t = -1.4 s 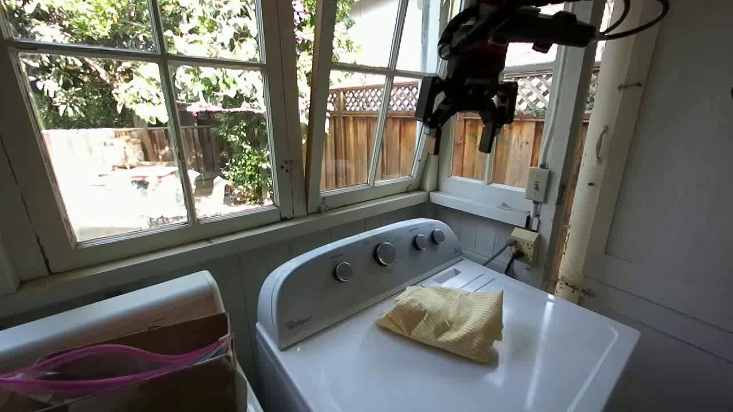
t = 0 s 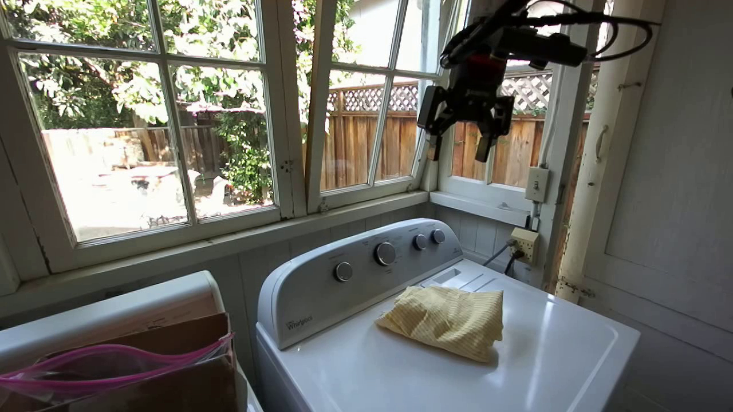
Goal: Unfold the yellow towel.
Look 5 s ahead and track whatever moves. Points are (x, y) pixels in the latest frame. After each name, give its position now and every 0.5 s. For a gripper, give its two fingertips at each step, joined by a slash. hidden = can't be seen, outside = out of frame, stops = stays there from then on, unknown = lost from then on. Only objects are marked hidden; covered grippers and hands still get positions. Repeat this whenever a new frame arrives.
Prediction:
gripper: (480, 162)/(436, 162) (471, 198)/(438, 190) (476, 220)/(447, 214) (473, 218)/(444, 211) (484, 239)/(463, 230) (490, 253)/(471, 247) (494, 261)/(476, 257) (503, 285)/(486, 286) (500, 300)/(490, 302) (491, 302)/(486, 303) (485, 298)/(485, 298)

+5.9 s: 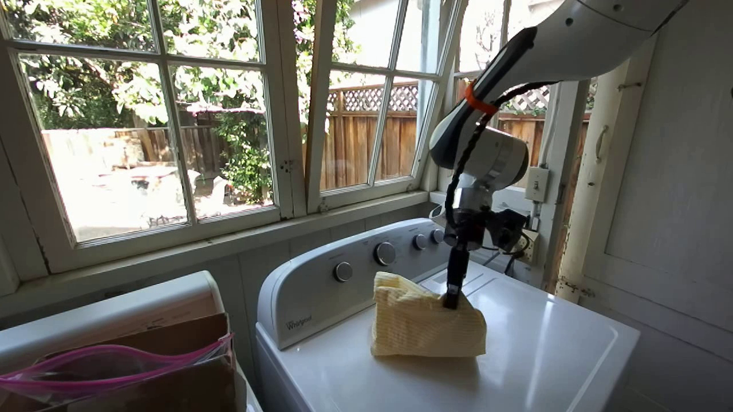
yellow striped towel: (425, 322) (428, 361) (420, 363) stops
gripper: (452, 309)/(452, 309) (453, 335)/(453, 332) (440, 291)/(431, 290) (412, 293)/(391, 296) (414, 295)/(391, 300) (409, 301)/(381, 315) (407, 301)/(379, 317) (399, 312)/(370, 332) (386, 321)/(362, 341) (381, 345)/(366, 364) (374, 355)/(370, 361)

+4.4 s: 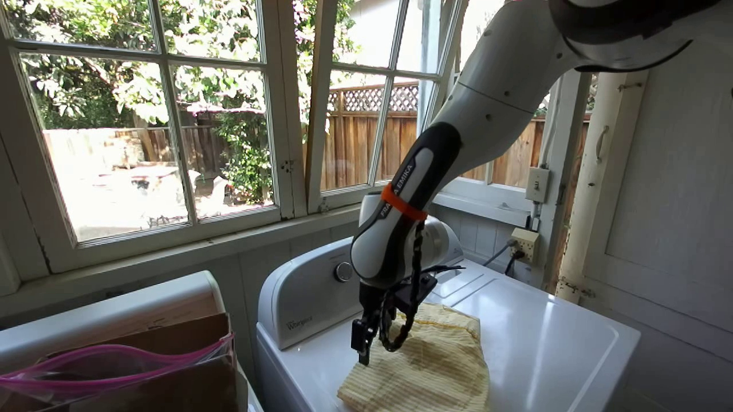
yellow striped towel: (420, 363) (420, 363) (417, 364) (401, 359) (375, 348) (376, 345) (391, 342) (416, 351) (425, 359) (435, 368) (435, 368)
gripper: (383, 340)/(365, 362) (376, 353)/(370, 362) (370, 357)/(370, 357) (358, 329)/(358, 329) (345, 272)/(345, 272) (380, 264)/(380, 264) (444, 254)/(444, 254) (501, 290)/(501, 290) (530, 324)/(529, 325) (473, 298)/(462, 311) (424, 297)/(399, 315)

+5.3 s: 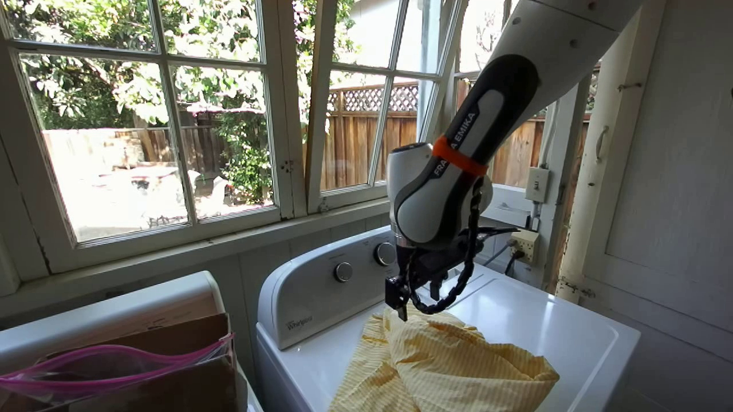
yellow striped towel: (435, 368) (435, 368) (435, 368) (434, 368) (429, 364) (427, 350) (454, 323) (471, 313) (468, 319) (463, 324) (461, 326)
gripper: (433, 299)/(404, 318) (431, 319)/(399, 342) (427, 318)/(401, 342) (411, 325)/(402, 332) (395, 317)/(394, 317) (423, 267)/(422, 267) (474, 228)/(474, 228) (493, 217)/(493, 218) (505, 233)/(504, 233) (496, 257)/(488, 262) (450, 241)/(425, 254)

